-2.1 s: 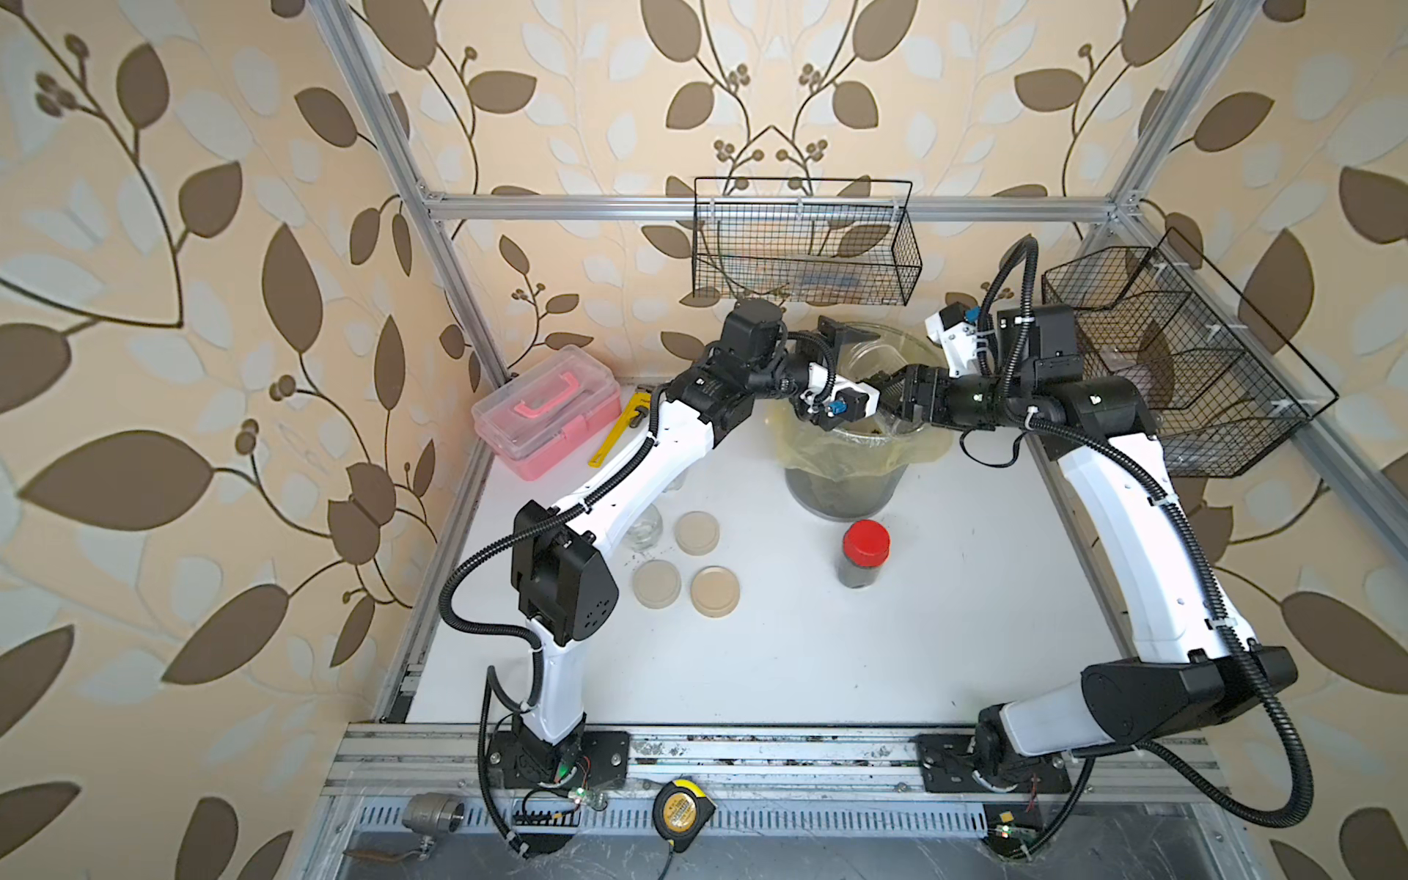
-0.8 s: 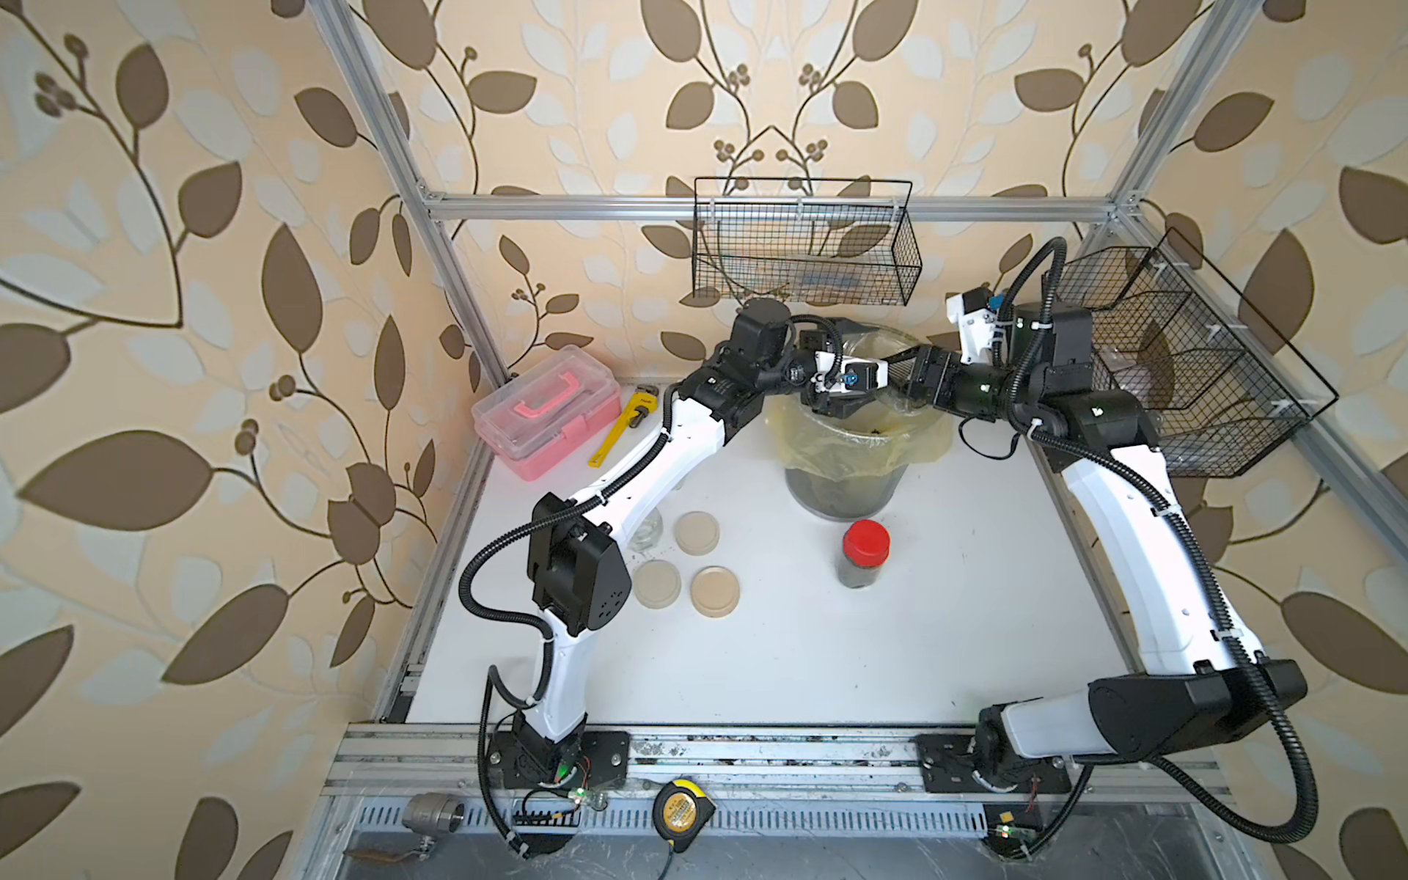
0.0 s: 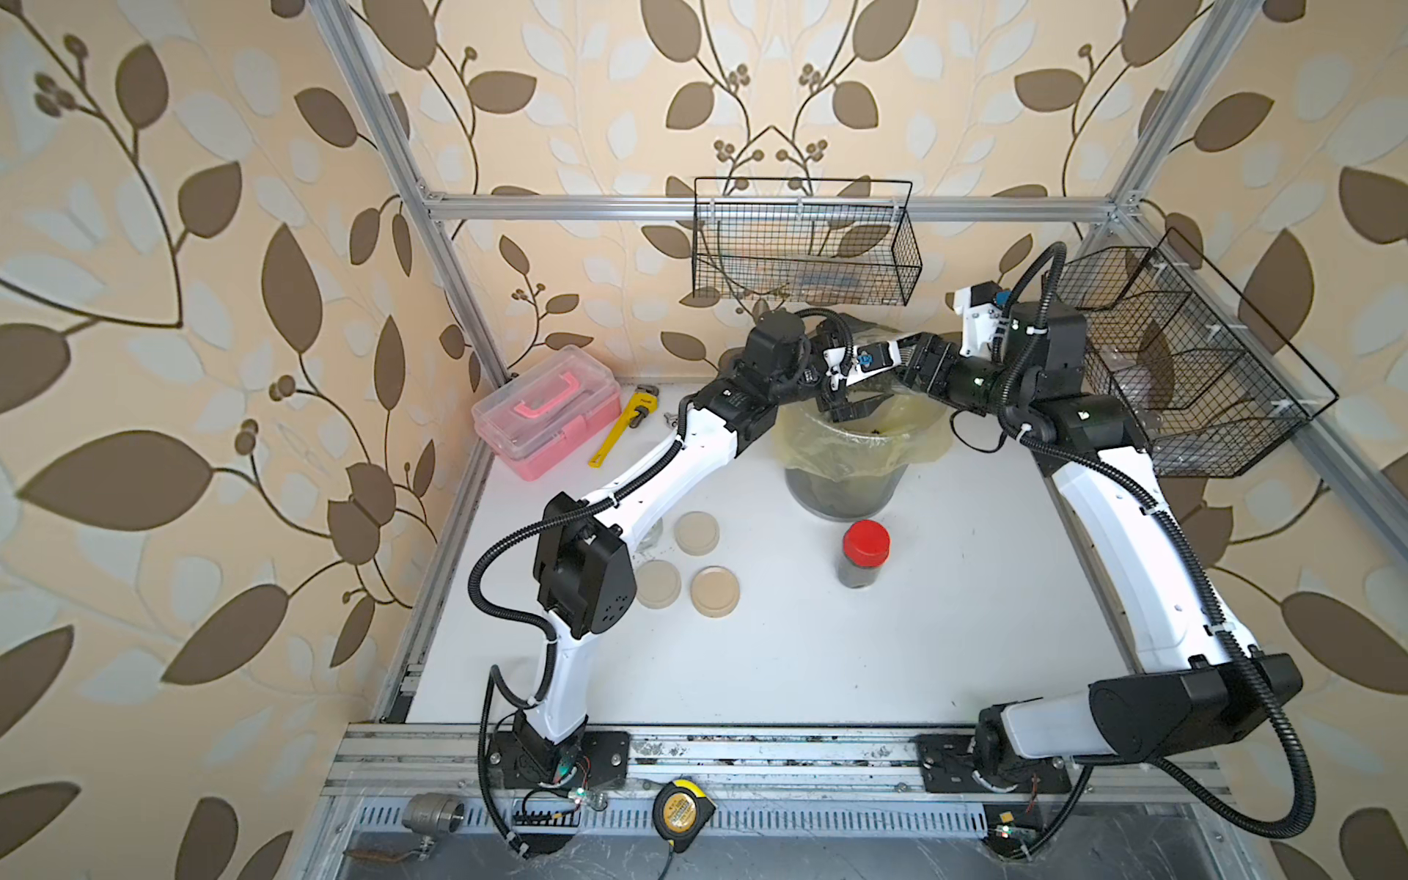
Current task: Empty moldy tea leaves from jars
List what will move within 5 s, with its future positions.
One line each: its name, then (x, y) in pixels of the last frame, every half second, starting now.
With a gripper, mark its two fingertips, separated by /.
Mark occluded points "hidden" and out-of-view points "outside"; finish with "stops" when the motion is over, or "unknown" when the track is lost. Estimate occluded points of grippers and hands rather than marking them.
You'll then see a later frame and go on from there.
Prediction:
robot's left gripper: (875, 328)/(890, 392) (857, 341)/(874, 409) (807, 373)/(833, 447) (824, 451)/(835, 522) (810, 442)/(829, 513) (836, 411)/(857, 481) (838, 412)/(858, 481) (838, 411)/(858, 480) (838, 411)/(859, 481) (837, 397)/(862, 467) (857, 331)/(880, 396)
robot's right gripper: (880, 350)/(913, 367) (883, 371)/(920, 386) (885, 363)/(922, 378) (874, 385)/(919, 392) (885, 361)/(932, 369) (870, 371)/(919, 375) (881, 357)/(938, 352) (879, 362)/(934, 360) (871, 368)/(927, 354) (857, 374)/(908, 375) (879, 347)/(928, 355)

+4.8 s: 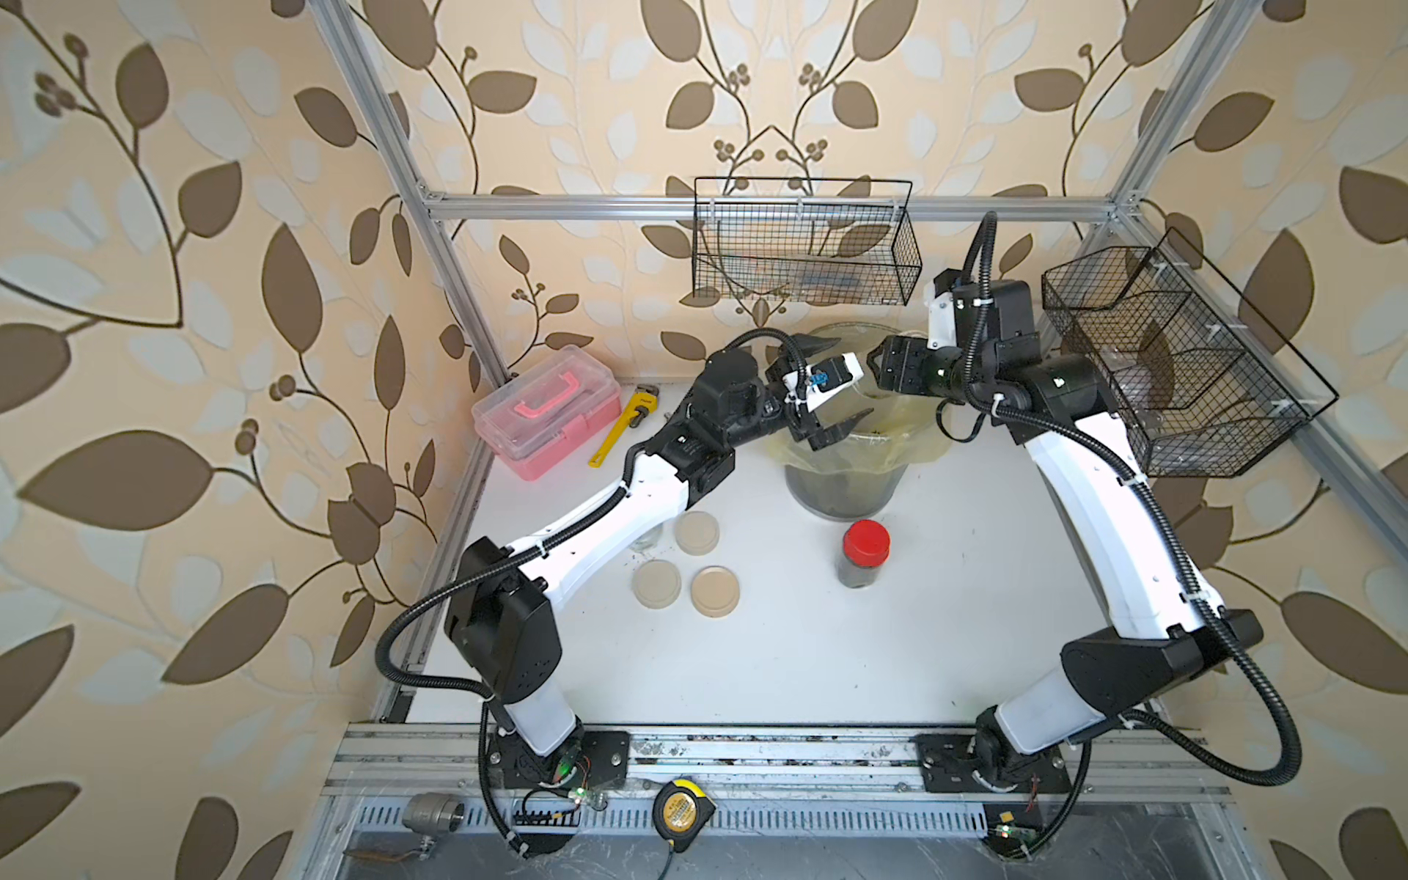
robot's left gripper: (840, 343)/(869, 408) (881, 328)/(897, 385) (881, 336)/(898, 383) (863, 343)/(896, 390) (837, 336)/(875, 388) (844, 329)/(878, 390) (873, 316)/(898, 386) (879, 312)/(902, 380) (878, 309)/(901, 381) (879, 312)/(898, 371) (872, 321)/(893, 378)
robot's right gripper: (872, 358)/(922, 364) (877, 344)/(924, 352) (879, 335)/(923, 348) (866, 341)/(918, 346) (863, 356)/(917, 353) (884, 347)/(923, 364) (898, 322)/(912, 345) (896, 316)/(901, 339) stops

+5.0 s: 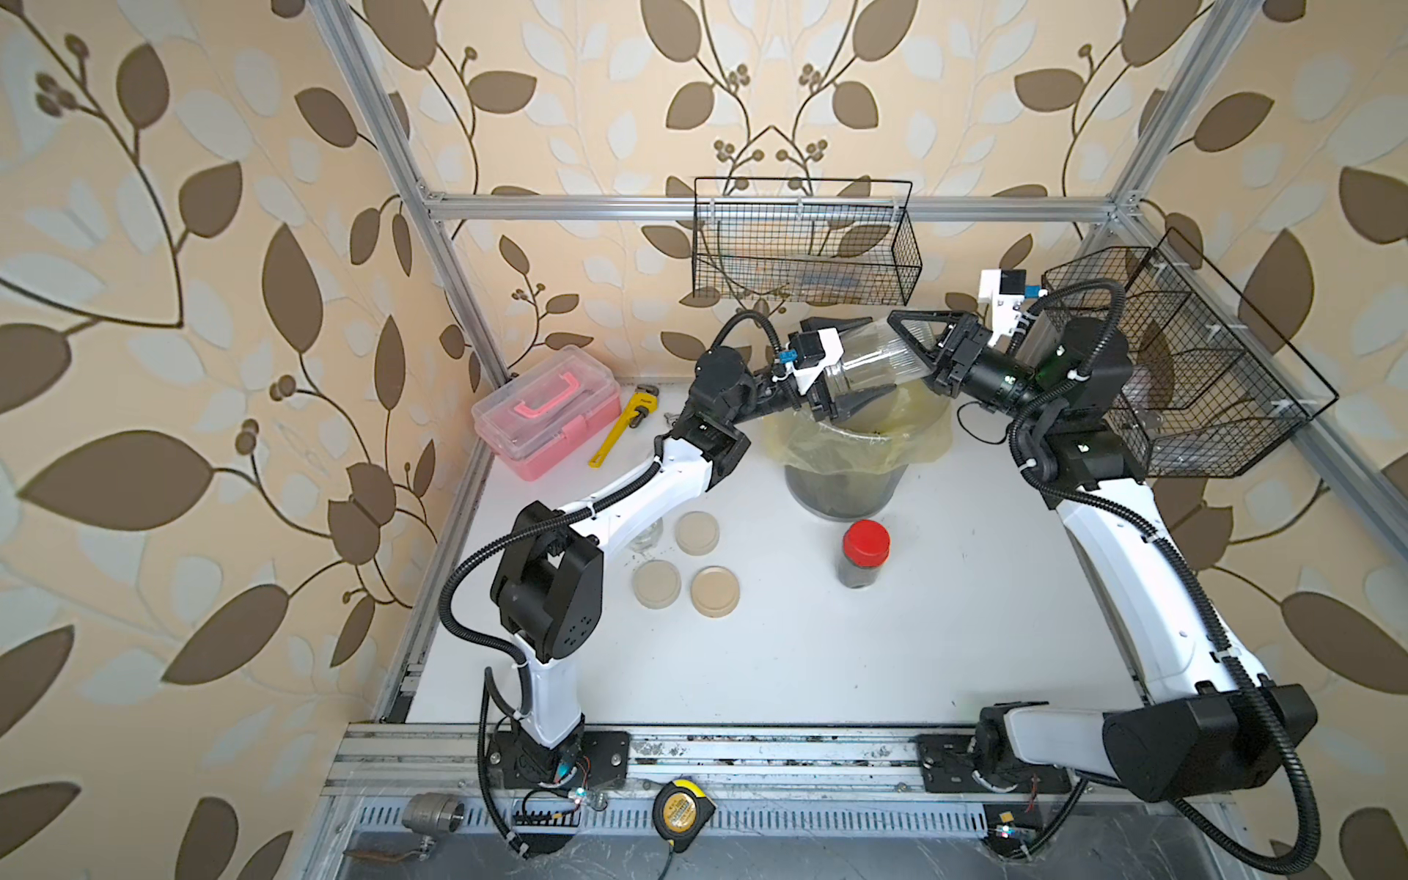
clear glass jar: (878, 352) (836, 359) (731, 401) (704, 448) (712, 459) stops
robot's left gripper: (870, 323)/(891, 379) (807, 336)/(845, 378) (692, 393)/(742, 405) (673, 447)/(717, 455) (696, 450)/(736, 459) (695, 465)/(733, 474) (694, 461)/(742, 472) (682, 439)/(735, 448) (759, 446)/(814, 466) (842, 495)/(895, 526) (846, 511)/(895, 542)
robot's right gripper: (893, 315)/(897, 339) (896, 333)/(923, 336) (795, 418)/(845, 386) (787, 432)/(837, 399) (789, 434)/(840, 401) (789, 439)/(841, 406) (795, 440)/(847, 407) (816, 436)/(875, 414) (974, 450)/(1002, 486) (948, 494)/(974, 531) (931, 513)/(969, 544)

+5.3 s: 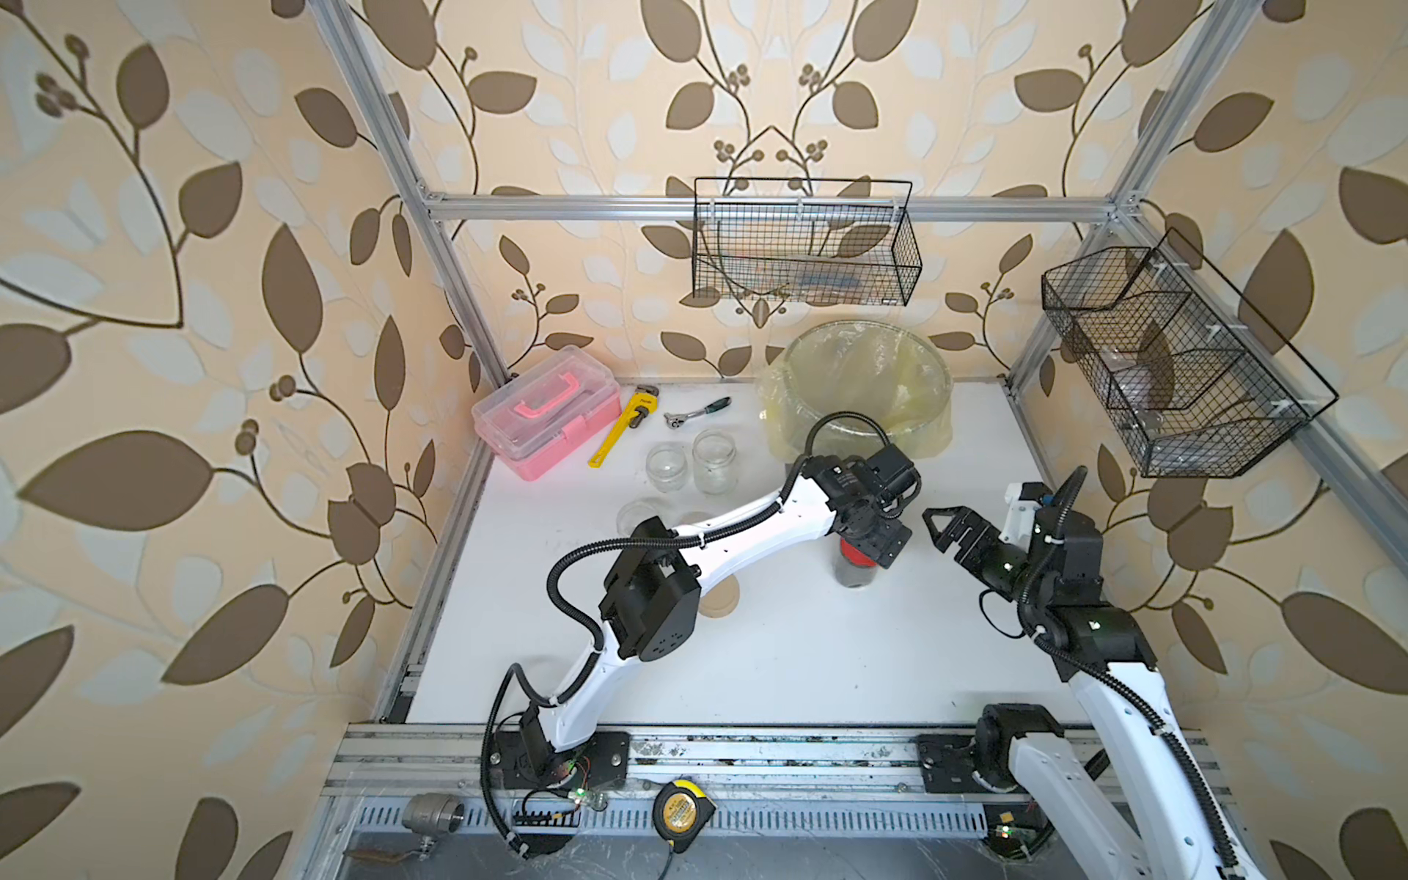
glass jar with tea leaves: (858, 559) (860, 561) (859, 562) (849, 558) (808, 518) (796, 501) (791, 491) (796, 489) (795, 483) (806, 478) (819, 479)
red jar lid: (862, 546) (865, 548) (863, 549) (862, 550) (792, 497) (775, 483) (763, 471) (767, 468) (766, 460) (777, 452) (789, 451)
robot's left gripper: (848, 521)/(892, 551) (852, 525)/(893, 556) (853, 531)/(885, 557) (840, 539)/(872, 565) (780, 489)/(817, 504) (741, 469)/(775, 474) (745, 468)/(776, 467) (754, 467)/(783, 464) (755, 464)/(785, 455) (753, 460)/(796, 443) (739, 434)/(778, 475)
robot's right gripper: (927, 513)/(966, 544) (925, 511)/(964, 541) (923, 511)/(962, 540) (917, 497)/(956, 514) (839, 540)/(882, 505) (780, 560)/(819, 504) (777, 537)/(815, 481) (775, 518)/(809, 469) (776, 509)/(806, 469) (774, 505)/(807, 466) (799, 500)/(835, 458)

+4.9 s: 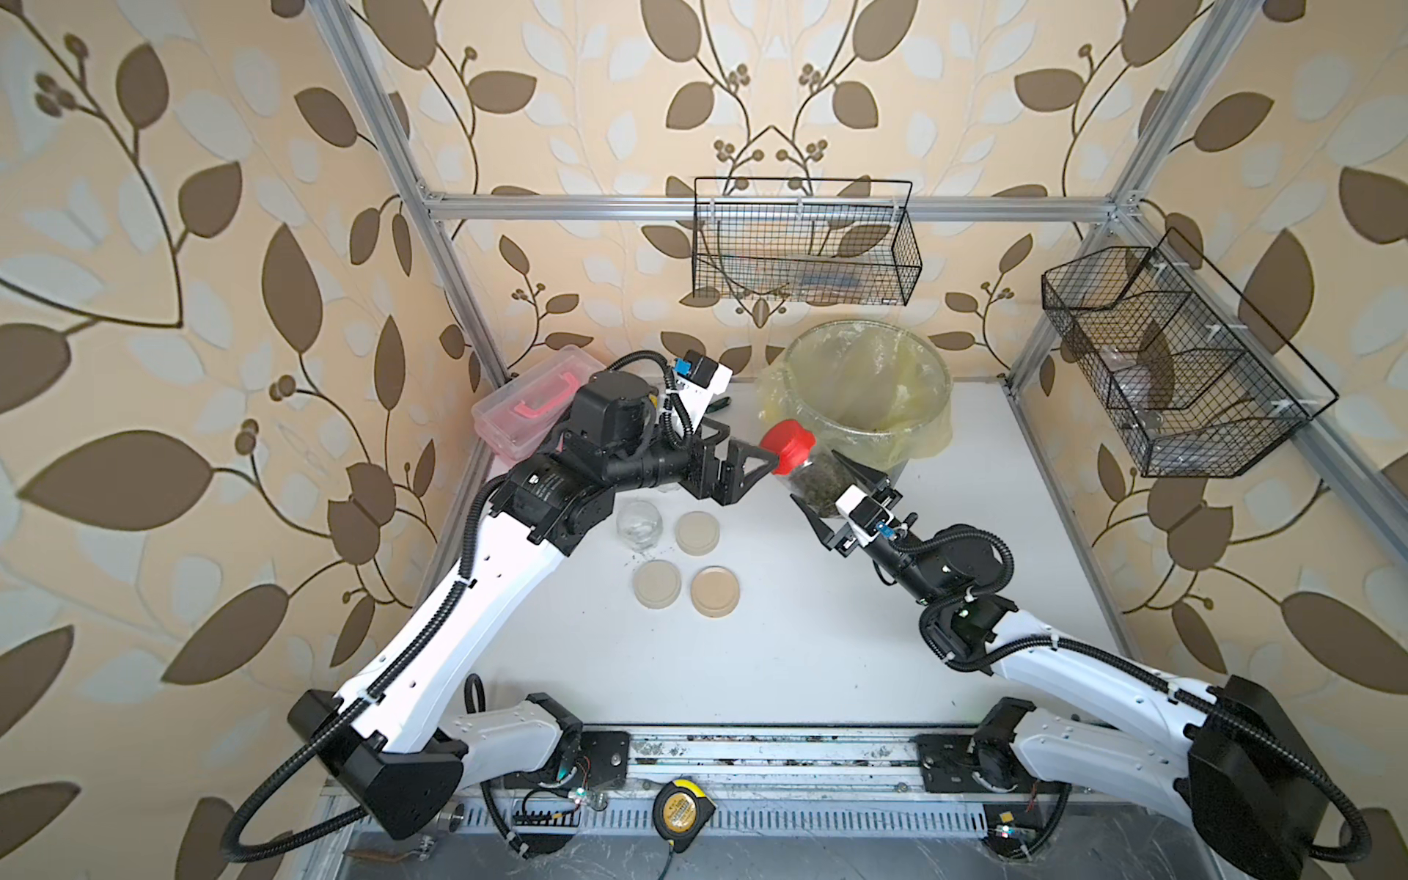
red jar lid: (788, 447) (791, 465) (784, 472) (775, 458) (784, 450) (784, 466) (781, 479) (785, 469) (796, 455) stops
robot's left gripper: (732, 433)/(777, 461) (770, 455)/(796, 495) (778, 455)/(796, 482) (765, 451)/(793, 444) (738, 426)/(784, 442) (762, 453)/(786, 503) (782, 458)/(793, 491) (775, 445)/(799, 453) (758, 435)/(800, 426) (747, 417)/(780, 472) (790, 453)/(799, 502)
robot's right gripper: (794, 494)/(830, 455) (800, 515)/(831, 469) (795, 524)/(823, 476) (786, 501)/(820, 462) (790, 500)/(825, 461) (802, 514)/(837, 468) (794, 528)/(824, 479) (792, 508)/(827, 465) (791, 499)/(827, 460) (820, 496)/(861, 454) (805, 524)/(836, 475)

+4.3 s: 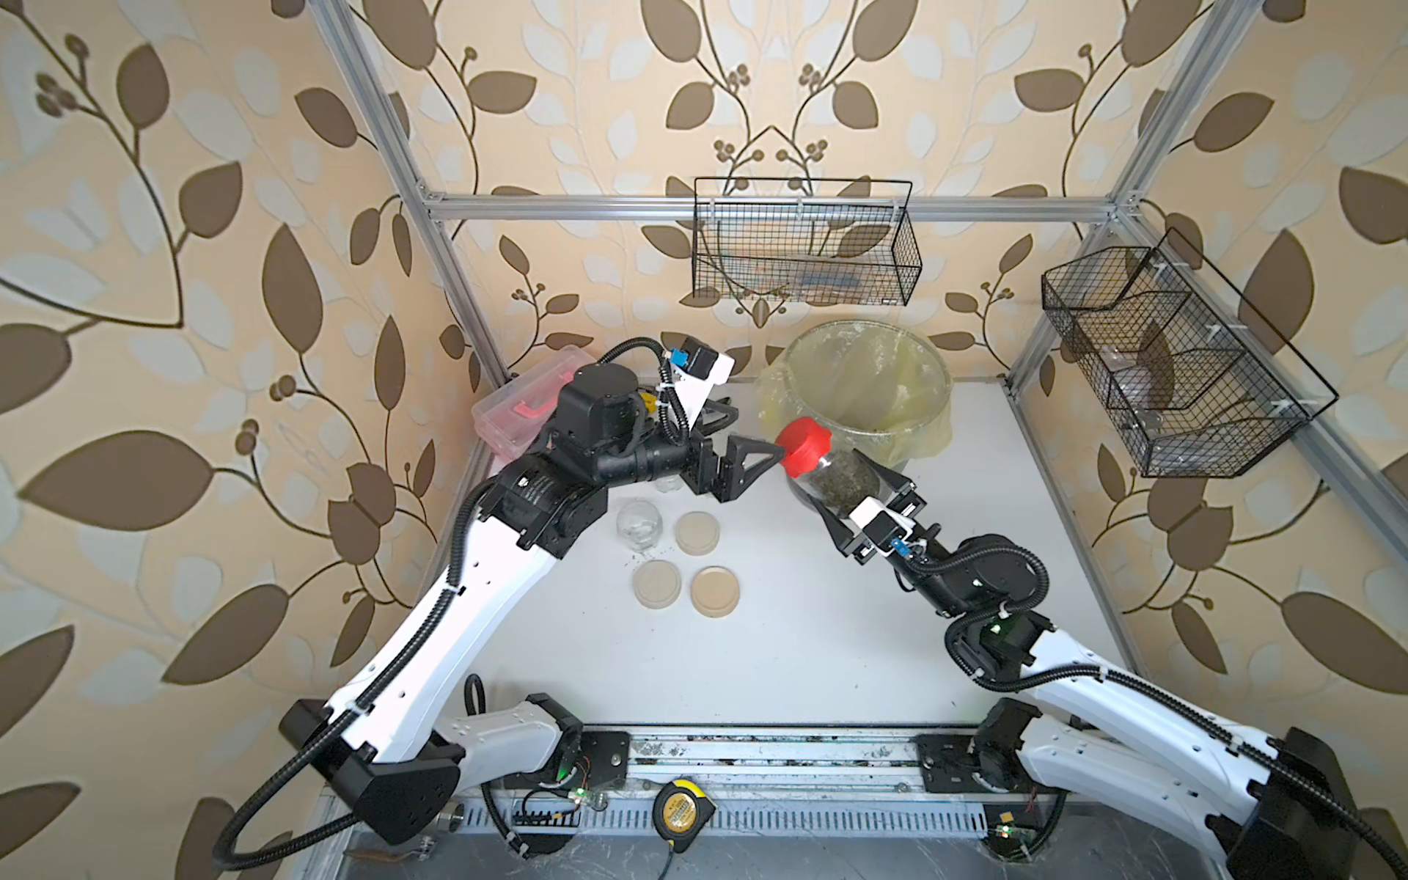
glass jar with tea leaves: (834, 475) (830, 478) (825, 480) (821, 475) (822, 459) (840, 447) (861, 447) (882, 447) (889, 449) (889, 449) (874, 448)
red jar lid: (803, 447) (798, 450) (793, 453) (784, 446) (768, 423) (750, 407) hidden hidden hidden hidden (741, 550)
robot's left gripper: (740, 415)/(782, 452) (783, 445)/(797, 501) (791, 459)/(798, 492) (767, 437)/(795, 433) (765, 423)/(790, 407) (726, 402)/(759, 394) (699, 475)/(736, 481) (731, 522)/(764, 532) (724, 546)/(756, 556) (719, 541)/(765, 555) (728, 473)/(778, 485)
robot's right gripper: (811, 494)/(851, 453) (810, 517)/(844, 470) (803, 526)/(833, 476) (793, 488)/(830, 450) (801, 480)/(840, 445) (826, 469)/(872, 434) (868, 462)/(921, 430) (866, 468)/(917, 436) (863, 471)/(914, 438) (863, 471)/(913, 439) (850, 473)/(897, 442)

